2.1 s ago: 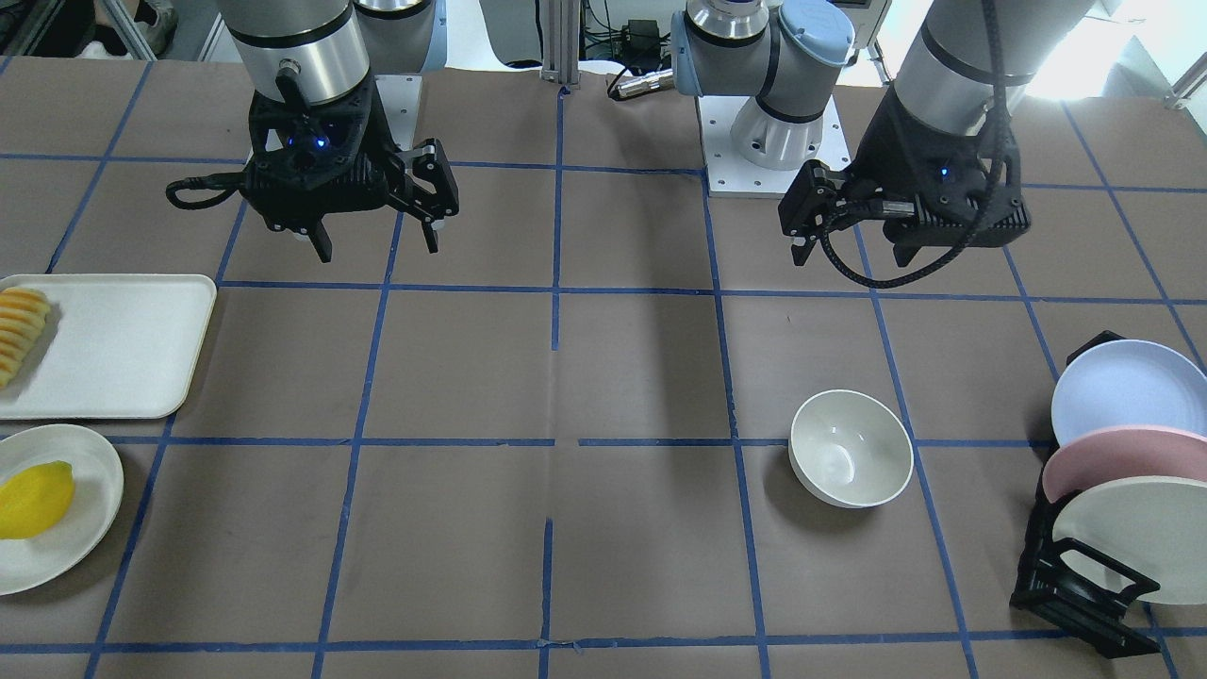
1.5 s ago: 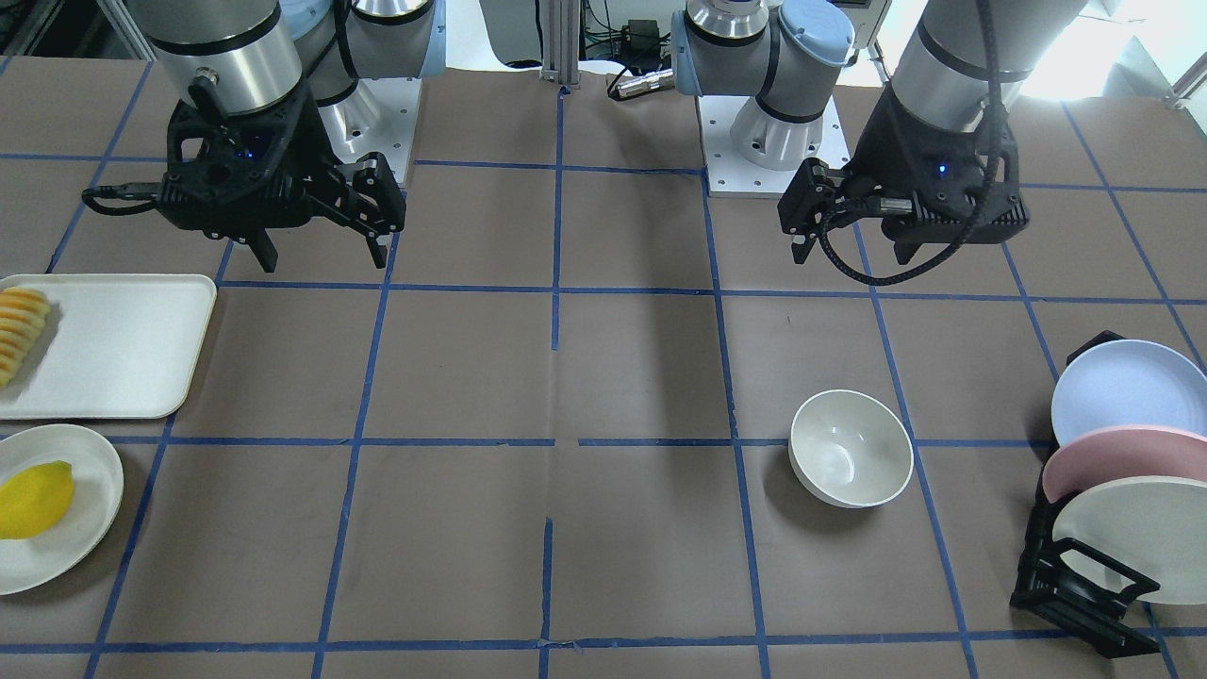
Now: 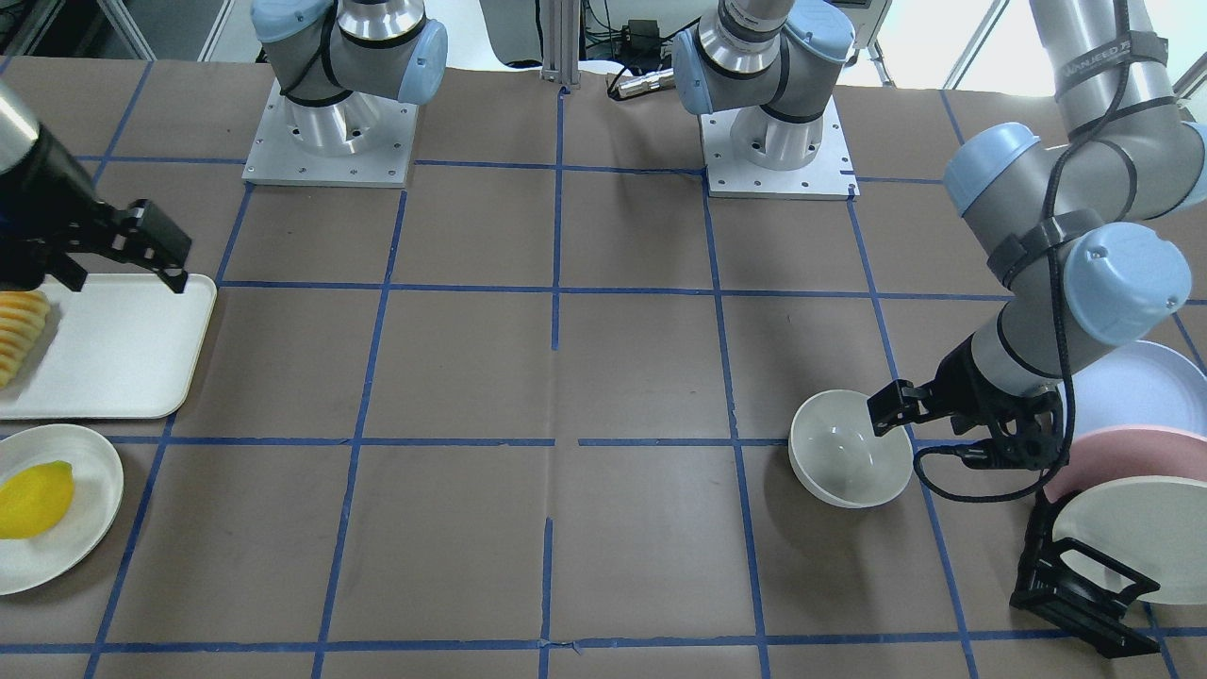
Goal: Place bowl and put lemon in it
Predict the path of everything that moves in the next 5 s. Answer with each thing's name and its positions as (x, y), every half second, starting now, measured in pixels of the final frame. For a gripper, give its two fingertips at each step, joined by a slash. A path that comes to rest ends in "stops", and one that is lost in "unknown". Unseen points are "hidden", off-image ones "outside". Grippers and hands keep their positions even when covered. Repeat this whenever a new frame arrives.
white bowl: (851, 449) (851, 449) (849, 451) (846, 457) (842, 463) (763, 462) (669, 459) (576, 457) (554, 450) (551, 442) (549, 434)
robot's left gripper: (951, 427)/(878, 428) (938, 442)/(870, 443) (932, 463)/(866, 465) (915, 470)/(862, 472) (885, 472)/(884, 472) (866, 460)/(866, 460) (776, 459)/(776, 459) (638, 457)/(638, 457) (591, 437)/(591, 437) (594, 431)/(594, 431) (622, 420)/(593, 426)
robot's right gripper: (189, 286)/(94, 284) (46, 282)/outside (0, 340)/outside outside (17, 433)/outside (34, 502)/outside (68, 522)/outside (77, 516)/(2, 520) (73, 514)/(9, 519) (57, 515)/(4, 519) (45, 518)/outside

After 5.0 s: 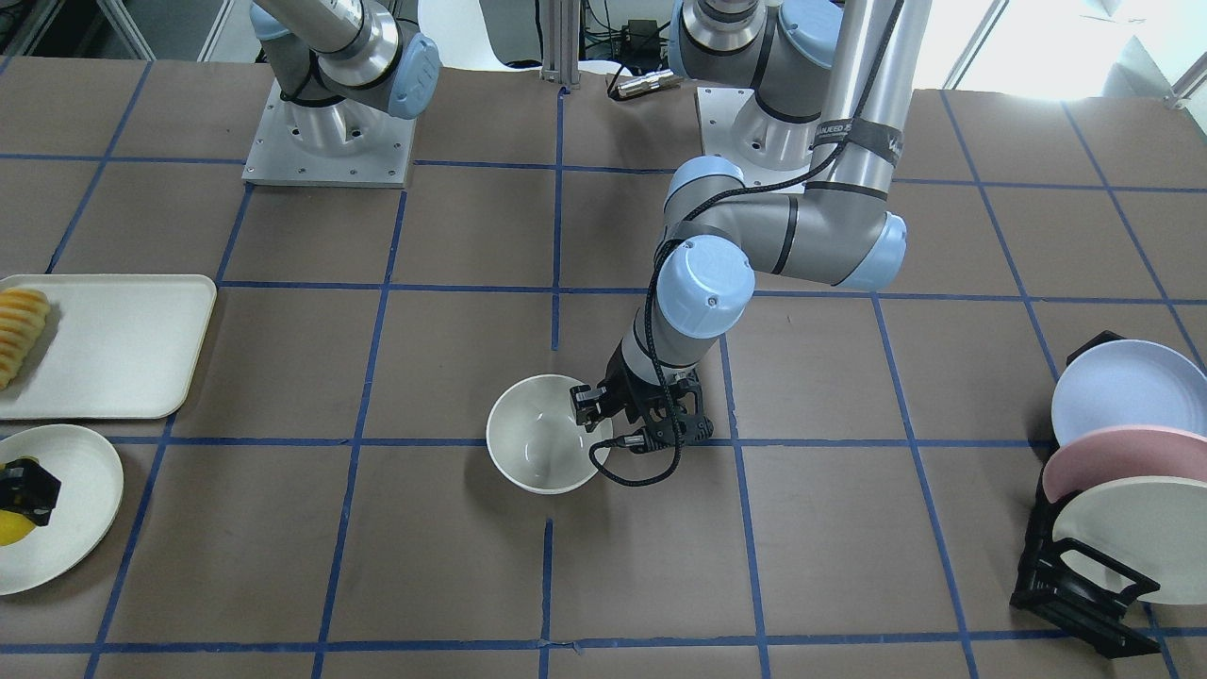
yellow lemon: (9, 511) (203, 506) (385, 502) hidden hidden hidden hidden (553, 439) stops
robot's left gripper: (621, 420)/(593, 425) (685, 393)/(612, 400) (820, 324)/(736, 323) (890, 248)/(801, 243) (901, 231)/(811, 226) (903, 227)/(813, 222) (899, 223)/(809, 218) (899, 219)/(809, 214) (902, 222)/(812, 219) (891, 231)/(800, 227) (890, 234)/(799, 229)
robot's right gripper: (44, 518)/outside (192, 525)/(129, 538) (429, 494)/(372, 501) (566, 449)/(515, 454) (576, 442)/(528, 447) (582, 436)/(516, 442) (582, 424)/(504, 432) (528, 348)/(438, 351) (393, 275)/(295, 270) (362, 259)/(261, 254) (351, 255)/(249, 248)

